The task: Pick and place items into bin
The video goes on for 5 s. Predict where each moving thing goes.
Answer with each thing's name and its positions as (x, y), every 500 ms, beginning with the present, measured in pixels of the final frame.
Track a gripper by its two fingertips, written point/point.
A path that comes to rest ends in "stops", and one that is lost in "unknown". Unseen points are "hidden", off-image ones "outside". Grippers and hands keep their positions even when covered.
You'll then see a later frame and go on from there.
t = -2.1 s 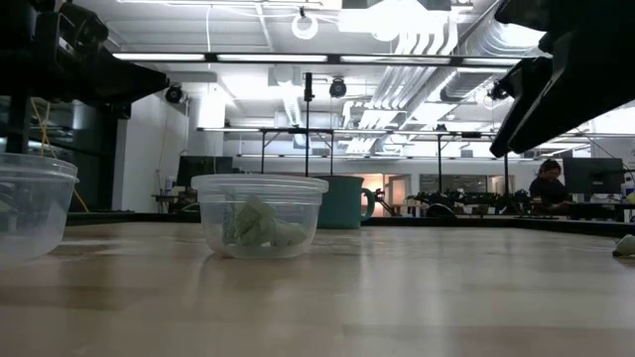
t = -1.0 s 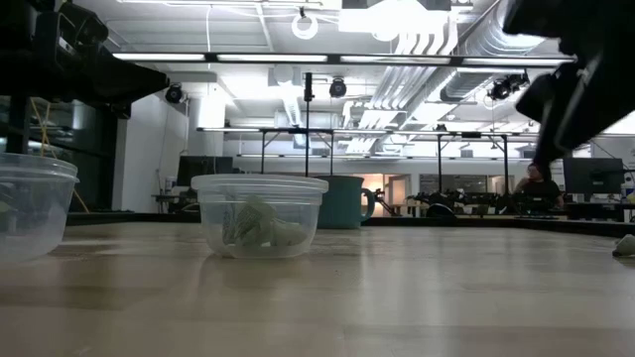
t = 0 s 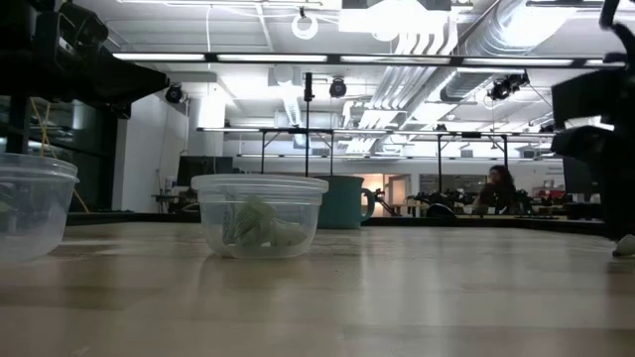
pale green tea bag: (628, 246) (628, 247) (417, 77) (197, 34) (51, 76) (16, 206) (14, 236) stops
pale green tea bag: hidden hidden hidden hidden hidden hidden hidden hidden hidden (142, 140) (74, 85)
robot's right gripper: outside/(617, 241) outside (396, 55)/(396, 56) (177, 43)/(177, 43) (27, 45)/(27, 45) (4, 101)/(20, 110) (198, 155)/(215, 158) (227, 214)/(241, 218) (241, 233)/(252, 233) (198, 187)/(199, 188) (48, 69)/(48, 70)

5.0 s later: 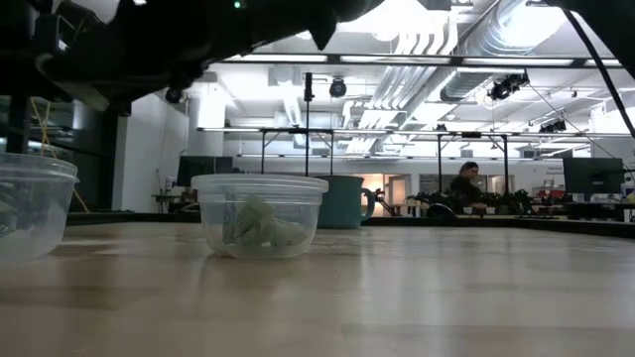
pale green tea bag: (74, 85) (38, 92) (28, 209) stops
robot's right gripper: (48, 69)/(48, 70) (4, 63)/(15, 70) outside/(31, 79) (160, 56)/(165, 74) (334, 149)/(327, 152) (603, 158)/(588, 166) outside outside outside outside outside

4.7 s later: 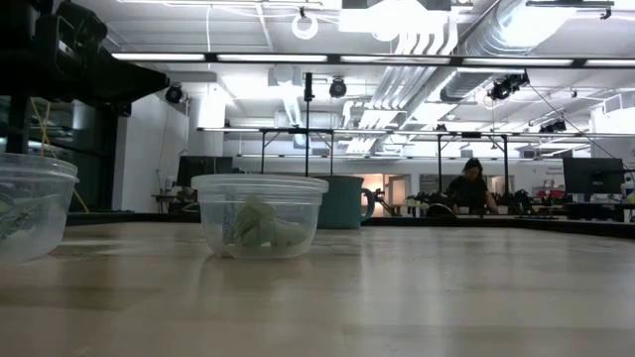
pale green tea bag: hidden hidden (361, 133) (216, 125) (71, 117) (58, 127) (33, 196) (28, 209) stops
robot's right gripper: outside outside (352, 134)/(352, 134) (151, 105)/(151, 105) (24, 72)/(27, 74) (15, 65)/(38, 83) (72, 40)/(92, 62) (291, 86)/(291, 87) (454, 57)/(454, 58) (487, 48)/(487, 48) (476, 51)/(476, 51)

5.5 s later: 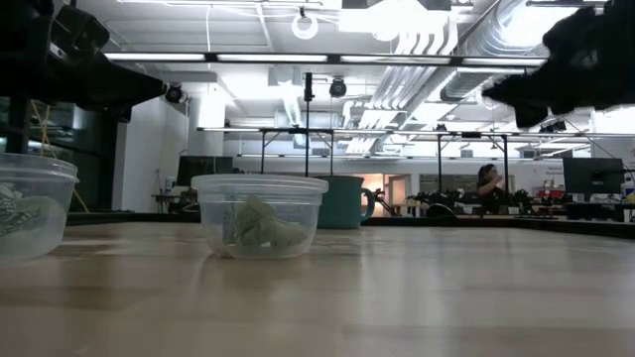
robot's right gripper: (480, 93)/(480, 93) (481, 87)/(481, 87) (487, 82)/(487, 82) (485, 86)/(485, 86) stops

